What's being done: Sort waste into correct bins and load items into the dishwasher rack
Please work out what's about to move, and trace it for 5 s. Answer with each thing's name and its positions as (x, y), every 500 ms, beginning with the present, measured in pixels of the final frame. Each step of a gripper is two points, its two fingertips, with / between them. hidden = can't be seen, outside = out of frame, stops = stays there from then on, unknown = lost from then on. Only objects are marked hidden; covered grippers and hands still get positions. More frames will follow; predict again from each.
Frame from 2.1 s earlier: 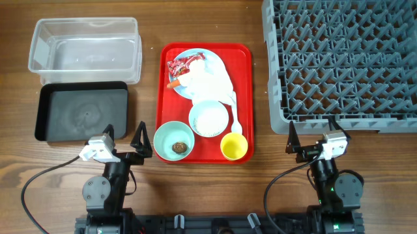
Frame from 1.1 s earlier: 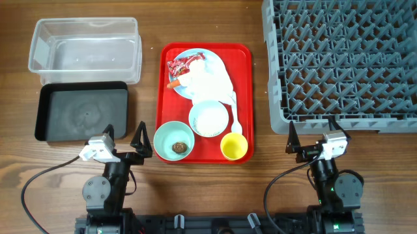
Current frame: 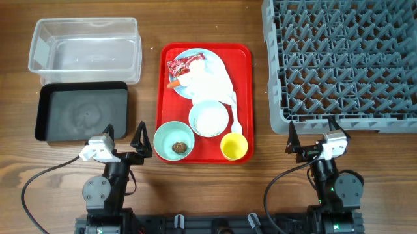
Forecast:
robot's left gripper: (112, 125)/(142, 122) (112, 125)/(142, 122) (111, 123)/(141, 121) (104, 110)/(137, 108) (97, 82)/(134, 79) (94, 64)/(133, 61) (101, 68)/(137, 63) (116, 68)/(150, 63) (165, 76)/(191, 76) (194, 84)/(217, 84) (193, 81)/(212, 79)
robot's right gripper: (292, 122)/(328, 116) (296, 119)/(333, 115) (302, 115)/(342, 111) (309, 106)/(352, 102) (307, 87)/(350, 81) (299, 71)/(341, 61) (292, 61)/(330, 56) (291, 64)/(328, 60) (289, 66)/(324, 64) stops

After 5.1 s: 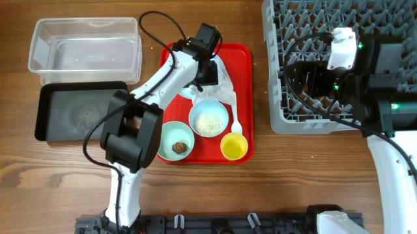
crumpled white napkin: (210, 82) (211, 82) (199, 75) (151, 42) hidden (93, 54) (96, 54) stops
orange carrot: hidden hidden hidden (189, 76) (189, 76) (189, 76) (189, 76) (189, 76) (190, 77) (182, 70) (125, 64)
robot's left gripper: (193, 81)/(212, 79) (204, 86)/(205, 86) (200, 57)/(200, 57) (122, 17)/(122, 17) (87, 32)/(105, 23) (105, 21)/(137, 14) (178, 52)/(203, 62) (184, 72)/(201, 80) (192, 78)/(197, 81) (192, 75)/(195, 77) (118, 52)/(123, 51)
robot's right gripper: (289, 69)/(324, 66) (287, 69)/(322, 67) (287, 69)/(322, 67) (287, 69)/(322, 67) (286, 69)/(319, 69) (286, 69)/(319, 70) (285, 71)/(319, 72) stops

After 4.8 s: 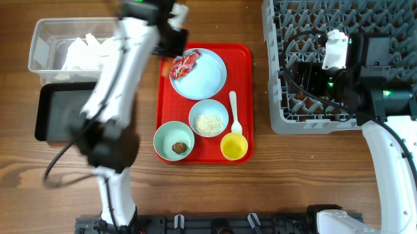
orange carrot: (169, 57) (80, 77) (71, 103) (69, 110) (76, 115) (81, 119) stops
robot's left gripper: (169, 51)/(174, 52) (71, 70)/(76, 67) (77, 112)/(81, 108) (71, 115)/(73, 111) (77, 123)/(78, 117) (76, 128)/(79, 111) (86, 74)/(99, 50) (165, 38)/(197, 34) (182, 56)/(210, 62) (180, 57)/(207, 63) (189, 61)/(199, 63)

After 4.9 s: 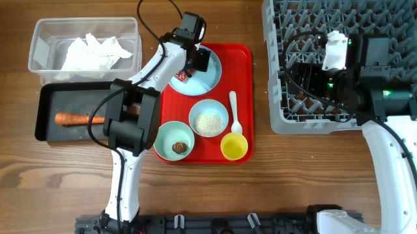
red wrapper: (185, 69) (185, 73) (119, 44) (100, 53) hidden hidden (100, 56) stops
light blue bowl: (208, 118) (208, 118) (208, 118) (208, 118) (208, 118) (208, 118) (208, 118) (208, 118) (209, 118) (205, 107) (202, 98)
white rice: (208, 124) (208, 124) (208, 124) (208, 124) (208, 124) (208, 124) (208, 124) (208, 124) (209, 124) (206, 113) (203, 103)
robot's left gripper: (185, 60)/(203, 63) (193, 71)/(193, 71) (122, 16)/(122, 16) (81, 45)/(109, 34) (100, 50)/(126, 41) (159, 78)/(188, 78) (207, 94)/(230, 100) (224, 107)/(240, 112) (227, 115)/(232, 115) (227, 110)/(227, 110) (223, 95)/(223, 95)

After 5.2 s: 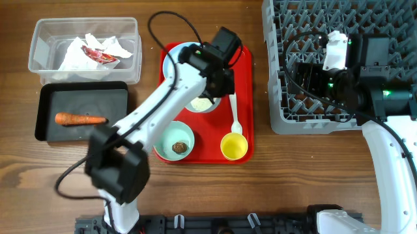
light blue bowl: (201, 94) (147, 86) (114, 90) (106, 98) (99, 99) (99, 91) (98, 84) (99, 82) (100, 84) (102, 82) (121, 77)
white rice: (201, 99) (147, 91) (112, 94) (101, 104) (96, 109) (99, 110) (102, 111) stops
robot's left gripper: (220, 89)/(220, 89) (160, 73)/(160, 73) (123, 78)/(123, 78) (111, 87)/(111, 87) (98, 87)/(98, 87) (92, 76)/(92, 76) (89, 71)/(89, 71) (86, 71)/(86, 71) (87, 73)/(87, 73) (93, 71)/(93, 71) (119, 66)/(119, 66)

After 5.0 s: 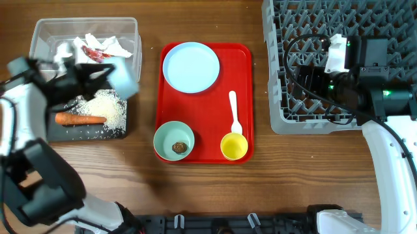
light blue bowl: (121, 77) (199, 88) (220, 96) stops
green bowl: (174, 140) (174, 140) (174, 140) (174, 140) (174, 140) (174, 140) (173, 139) (150, 123) (126, 108) (105, 93) (98, 88)
brown food scrap: (179, 148) (179, 148) (179, 148) (179, 148) (179, 148) (179, 148) (179, 146) (154, 131) (128, 116) (108, 104) hidden
robot's left gripper: (119, 66)/(119, 66) (214, 90)/(214, 91) (237, 103)/(237, 103) (225, 101)/(239, 111) (189, 104)/(210, 108) (187, 131)/(198, 130) (194, 138)/(194, 137) (192, 114)/(192, 114) (162, 92)/(162, 92) (109, 86)/(109, 86) (90, 79)/(90, 79)

